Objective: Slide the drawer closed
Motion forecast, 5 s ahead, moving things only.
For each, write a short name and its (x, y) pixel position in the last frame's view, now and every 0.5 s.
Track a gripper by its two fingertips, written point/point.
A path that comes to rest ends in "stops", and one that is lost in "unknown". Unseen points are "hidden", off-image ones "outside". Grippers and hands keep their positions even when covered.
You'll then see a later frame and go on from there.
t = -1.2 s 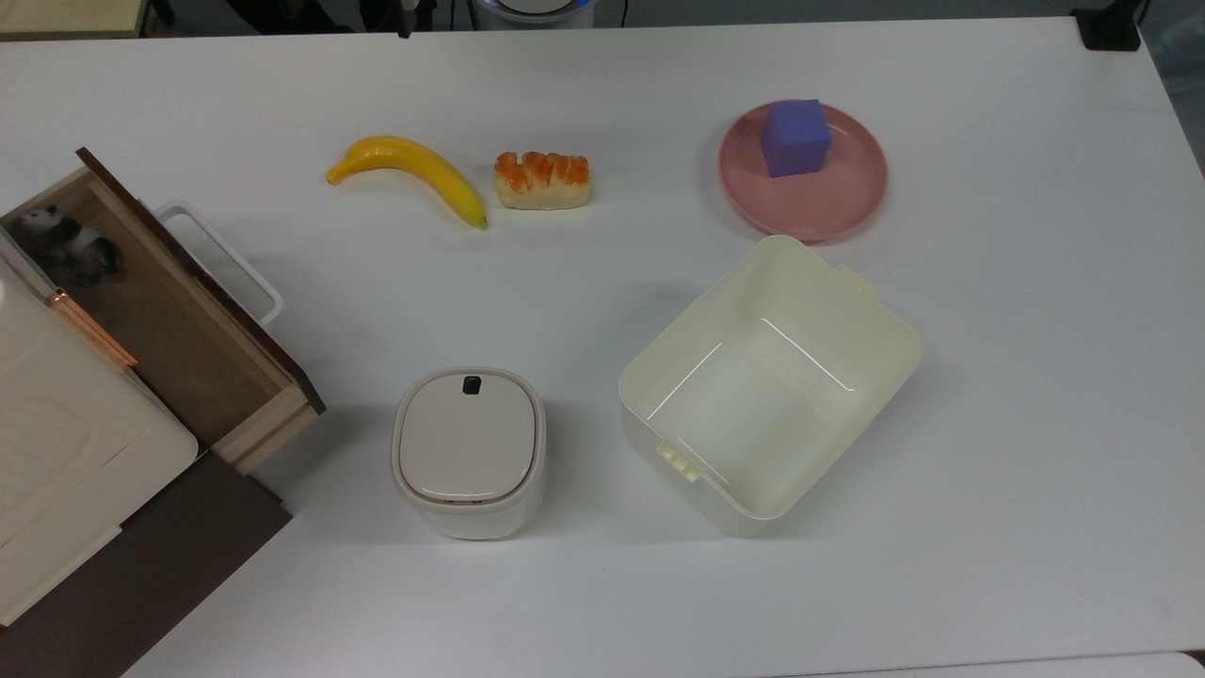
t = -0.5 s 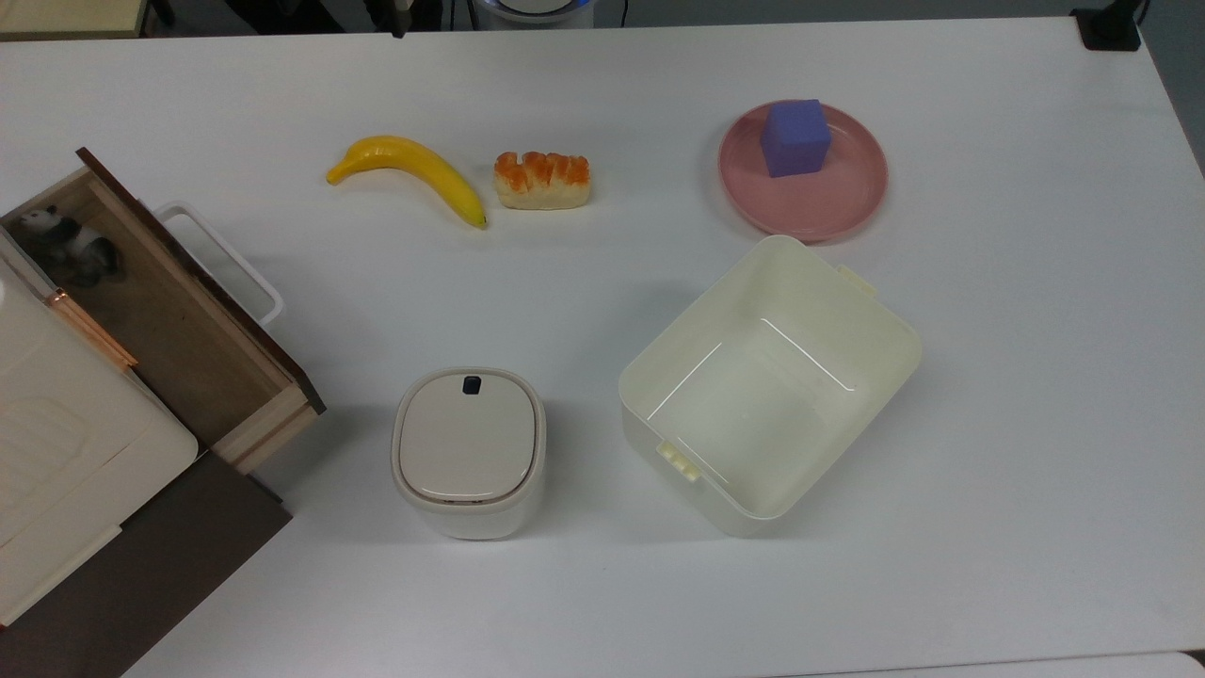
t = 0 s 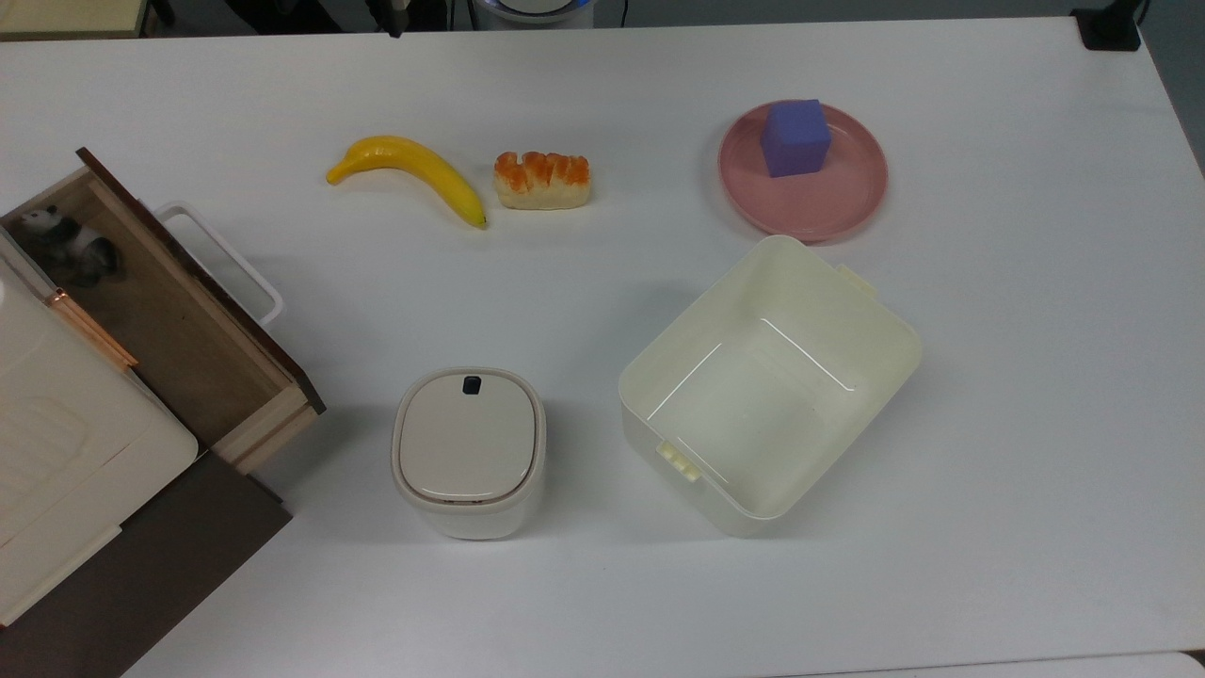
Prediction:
wooden drawer with white handle: (147, 324) (147, 324) (147, 324) (147, 324) (147, 324) (141, 328) (127, 337) (92, 358) (73, 372) (57, 384) (57, 384)
gripper: (290, 7)/(391, 31) (290, 6)/(391, 29) (285, 1)/(384, 26) outside/(384, 18) (313, 65)/(350, 80) (272, 162)/(273, 162) (220, 237)/(221, 238) (187, 281)/(188, 281) (159, 292)/(159, 292) (140, 305)/(140, 305) (179, 290)/(180, 290)

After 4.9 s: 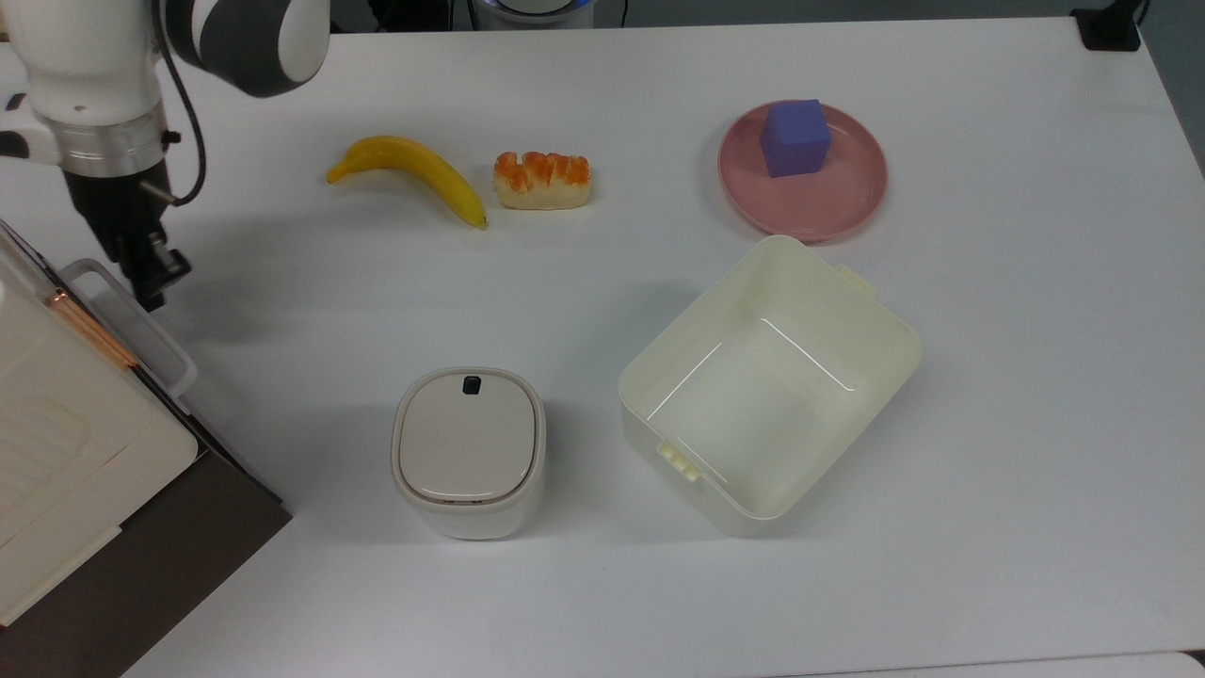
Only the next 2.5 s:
gripper: (152, 304)/(152, 304) (252, 197)/(253, 197) (302, 43)/(303, 43) outside outside/(389, 22) (289, 4)/(381, 33)

